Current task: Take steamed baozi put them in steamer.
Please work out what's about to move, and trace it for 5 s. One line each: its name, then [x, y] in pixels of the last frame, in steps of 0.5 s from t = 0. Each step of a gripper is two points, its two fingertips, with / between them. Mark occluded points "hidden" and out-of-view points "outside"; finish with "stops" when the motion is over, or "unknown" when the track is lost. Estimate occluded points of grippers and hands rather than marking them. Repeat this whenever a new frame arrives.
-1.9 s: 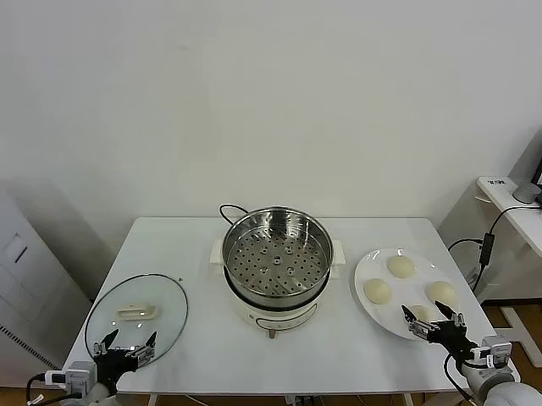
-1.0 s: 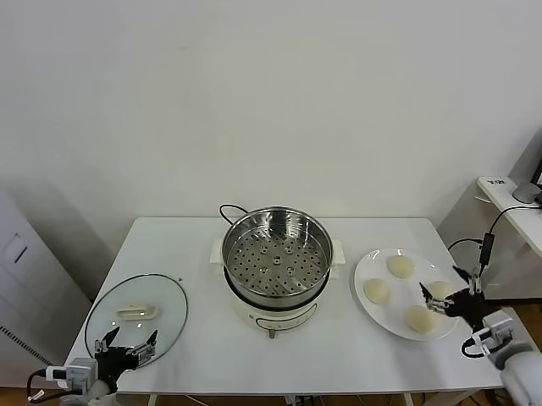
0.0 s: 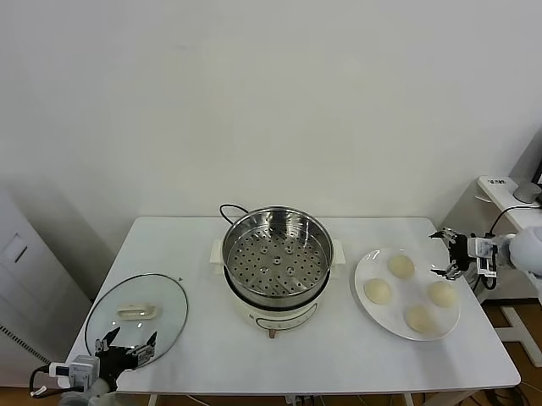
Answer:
white steamed bun: [401, 266] [401, 266] [401, 266] [401, 266] [398, 259] [390, 235] [357, 209] [317, 201] [300, 217] [284, 233] [278, 239]
robot's left gripper: [119, 330]/[154, 333] [120, 331]/[154, 335] [120, 333]/[155, 337] [120, 335]/[155, 339] [120, 335]/[155, 339] [122, 335]/[157, 339] [124, 336]/[158, 339] [125, 340]/[160, 343] [125, 343]/[160, 346] stops
robot's right gripper: [432, 241]/[435, 272] [417, 247]/[426, 275] [403, 250]/[412, 277] [400, 254]/[408, 279] [402, 262]/[405, 273] [397, 229]/[400, 241] [340, 190]/[348, 202] [288, 201]/[301, 208] [280, 225]/[294, 228] [275, 237]/[289, 239] [270, 237]/[292, 240]

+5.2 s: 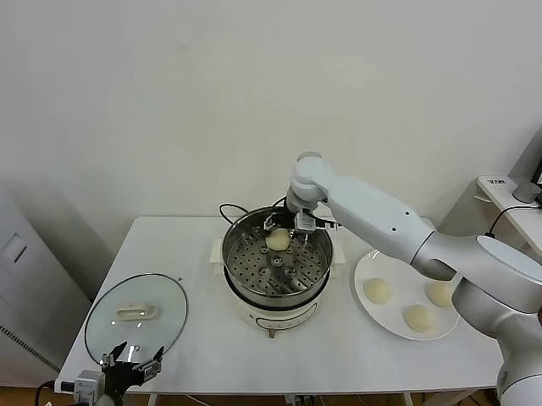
white steamed bun: [378, 291] [378, 291] [378, 291] [378, 291] [378, 291] [378, 291] [376, 290] [376, 278] [355, 242] [303, 223] [274, 241]
robot's right gripper: [269, 234]/[297, 238] [299, 217]/[329, 228] [355, 221]/[378, 246] [377, 249]/[392, 276] [377, 272]/[389, 299] [375, 278]/[386, 304] [376, 283]/[383, 300] [379, 266]/[386, 283] [347, 223]/[352, 240] [290, 218]/[291, 234] [266, 241]/[265, 258]

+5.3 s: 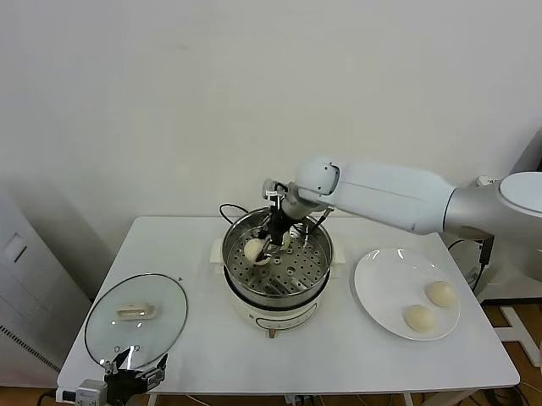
white steamed bun: [420, 318] [420, 318] [420, 318] [420, 318] [420, 318] [420, 318] [420, 318] [419, 317] [420, 302] [368, 228] [296, 221]
robot's right gripper: [261, 247]/[259, 264] [258, 246]/[256, 271] [301, 224]/[304, 252] [386, 236]/[397, 266] [415, 270]/[431, 300] [419, 291]/[436, 321] [415, 303]/[431, 332] [416, 310]/[426, 329] [413, 282]/[423, 301] [350, 214]/[363, 232] [281, 222]/[302, 233]

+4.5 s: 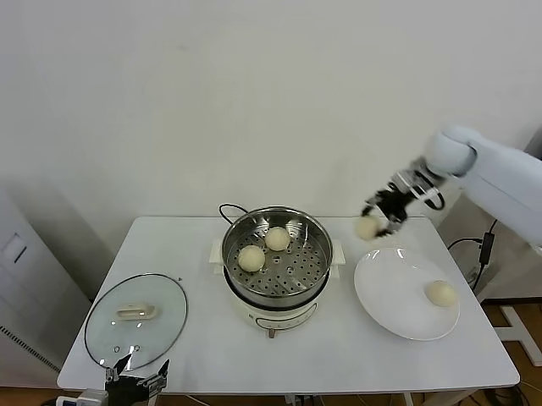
white steamed bun: [368, 228] [296, 221] [282, 258] [278, 281] [273, 286] stops
robot's right gripper: [350, 214]/[363, 232] [281, 222]/[302, 233] [274, 264]/[296, 266] [268, 286]/[290, 286] [266, 263]/[299, 265] [338, 210]/[365, 232] [409, 229]/[431, 255] [429, 259]/[447, 287] [433, 275]/[449, 303] [437, 283]/[450, 306] [442, 287]/[450, 300]

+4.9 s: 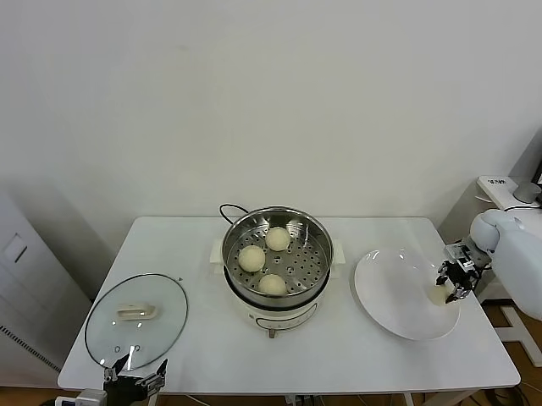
white steamed bun: [440, 293] [442, 273] [395, 233] [349, 232] [311, 236] [307, 252] stops
robot's left gripper: [128, 358]/[164, 361] [129, 357]/[165, 360] [130, 354]/[166, 358] [130, 354]/[167, 358] [130, 355]/[166, 359] [129, 356]/[165, 359] [129, 356]/[165, 359] [127, 351]/[163, 354] [123, 340]/[160, 340] [120, 324]/[157, 325] [105, 306]/[143, 312]
robot's right gripper: [442, 288]/[449, 302] [438, 262]/[445, 276] [390, 224]/[394, 237] [333, 217]/[334, 230] [314, 235]/[313, 248] [312, 248]/[311, 261] [313, 238]/[310, 263] [324, 204]/[317, 229] [355, 167]/[336, 185] [412, 178]/[384, 183] [448, 239]/[418, 237]

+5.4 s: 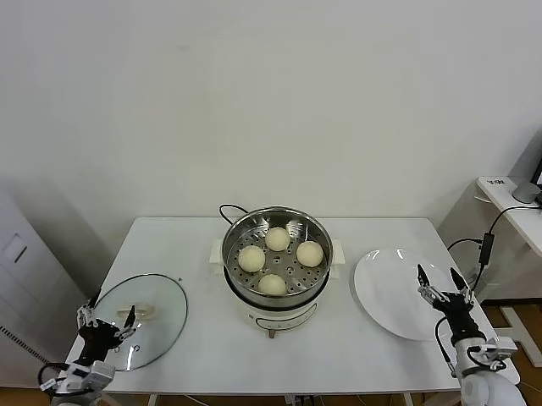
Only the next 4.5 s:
glass lid with cream handle: [136, 321] [136, 321] [136, 321] [136, 321] [134, 316] [130, 287] [145, 258] [175, 241] [213, 236] [236, 238]
robot's left gripper: [99, 293]/[132, 308] [110, 294]/[128, 315] [117, 292]/[128, 313] [125, 285]/[134, 305] [130, 287]/[134, 296] [123, 266]/[124, 267] [130, 226]/[131, 227] [170, 212]/[171, 214] [210, 207]/[210, 209] [246, 212]/[246, 214]
robot's right gripper: [455, 271]/[424, 267] [454, 282]/[423, 278] [450, 281]/[419, 278] [456, 283]/[424, 280] [455, 284]/[423, 281] [455, 285]/[423, 281] [450, 281]/[418, 280] [446, 280]/[415, 280] [443, 281]/[412, 281] [443, 284]/[412, 285]

